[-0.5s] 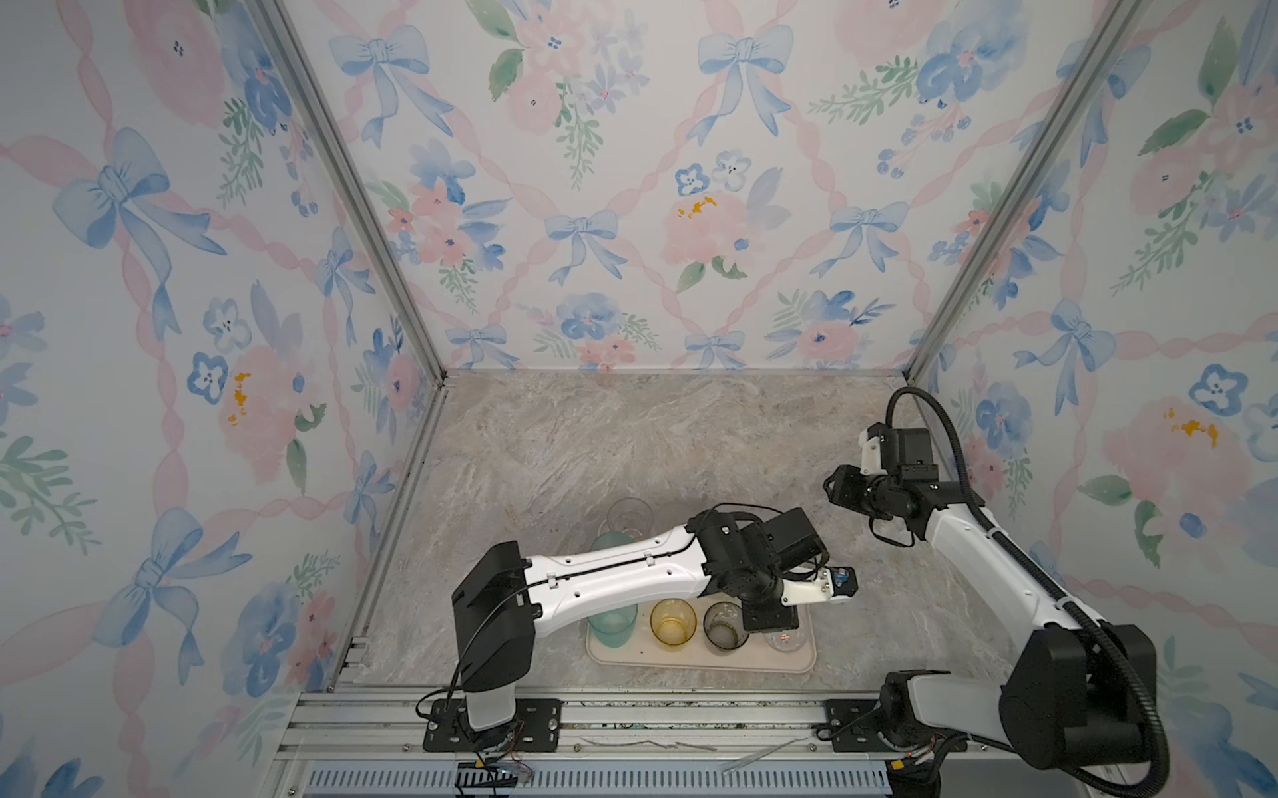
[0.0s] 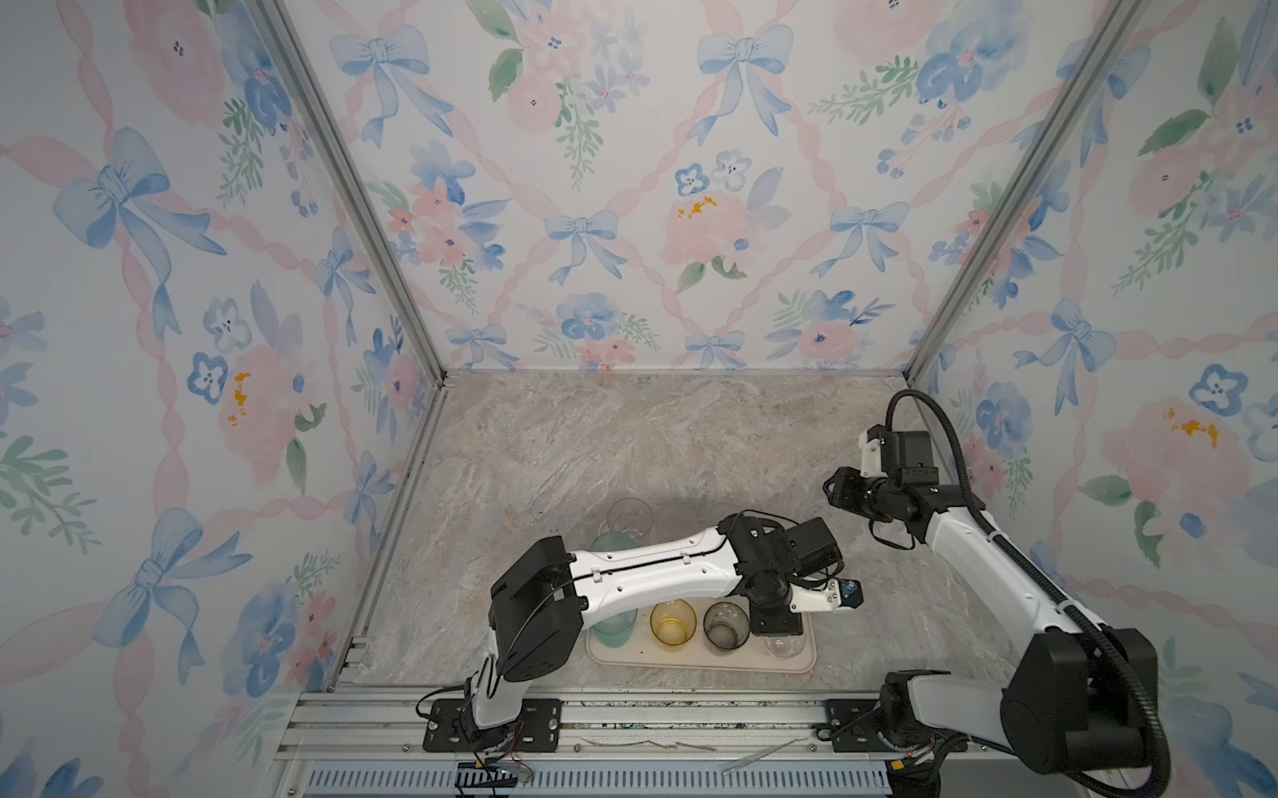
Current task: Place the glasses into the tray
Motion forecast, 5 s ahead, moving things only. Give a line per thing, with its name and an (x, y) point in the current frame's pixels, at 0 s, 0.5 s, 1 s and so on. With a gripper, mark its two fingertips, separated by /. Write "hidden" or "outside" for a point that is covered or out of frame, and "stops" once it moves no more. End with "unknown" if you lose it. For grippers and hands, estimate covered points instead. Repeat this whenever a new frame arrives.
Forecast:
robot's left gripper: (785, 620)/(785, 621) (784, 626)/(785, 626) (783, 622)/(783, 622) (782, 615)/(783, 620) (781, 611)/(782, 620) (784, 601)/(785, 611) (772, 529)/(774, 539) (624, 415)/(636, 422) (505, 455)/(536, 455) (502, 489)/(541, 488) (494, 487)/(542, 484)
robot's right gripper: (825, 487)/(845, 493) (827, 490)/(847, 498) (823, 492)/(842, 500) (821, 492)/(840, 500) (821, 492)/(840, 499) (821, 492)/(840, 499) (820, 492)/(840, 500) (820, 492)/(841, 499) (824, 482)/(845, 489) (838, 472)/(860, 479) (857, 474)/(884, 481)

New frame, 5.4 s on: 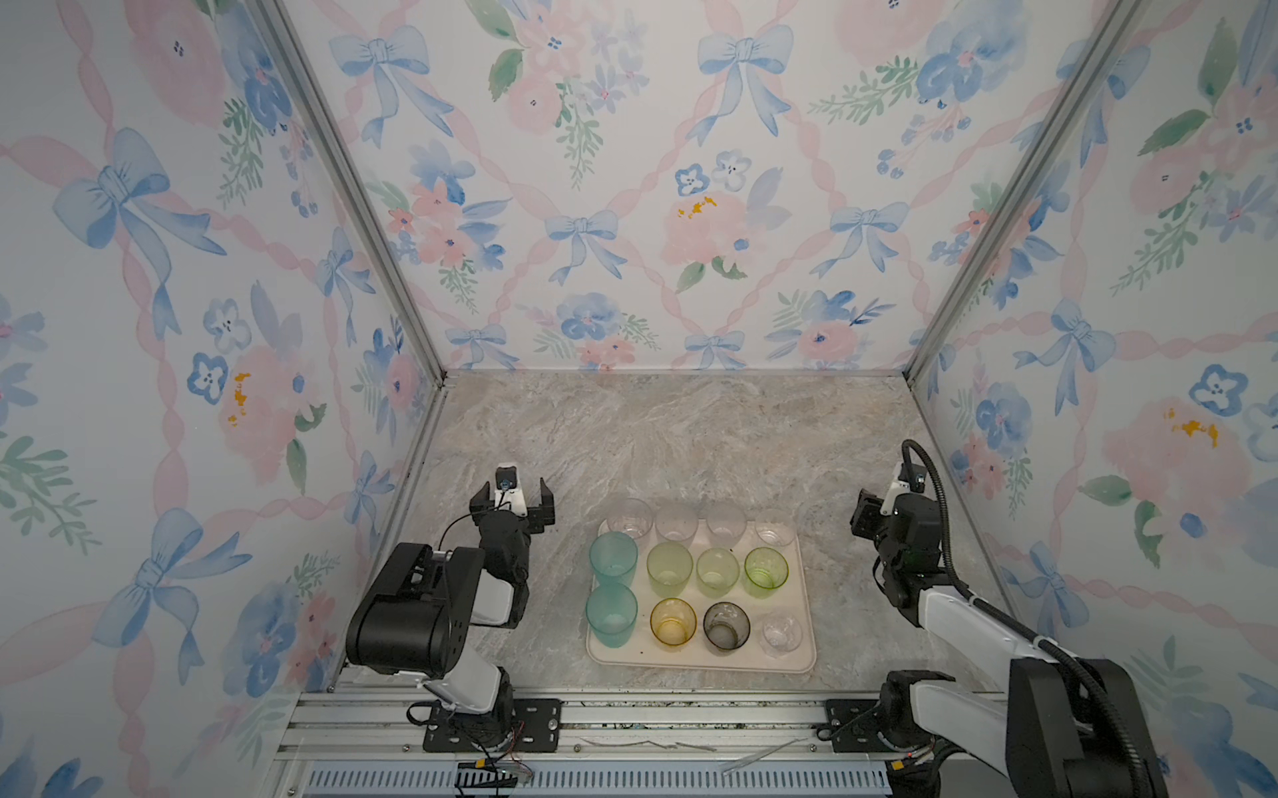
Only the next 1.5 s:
robot's right gripper: (863, 492)/(891, 500) (859, 482)/(886, 488) (838, 480)/(869, 484) (830, 479)/(878, 484)

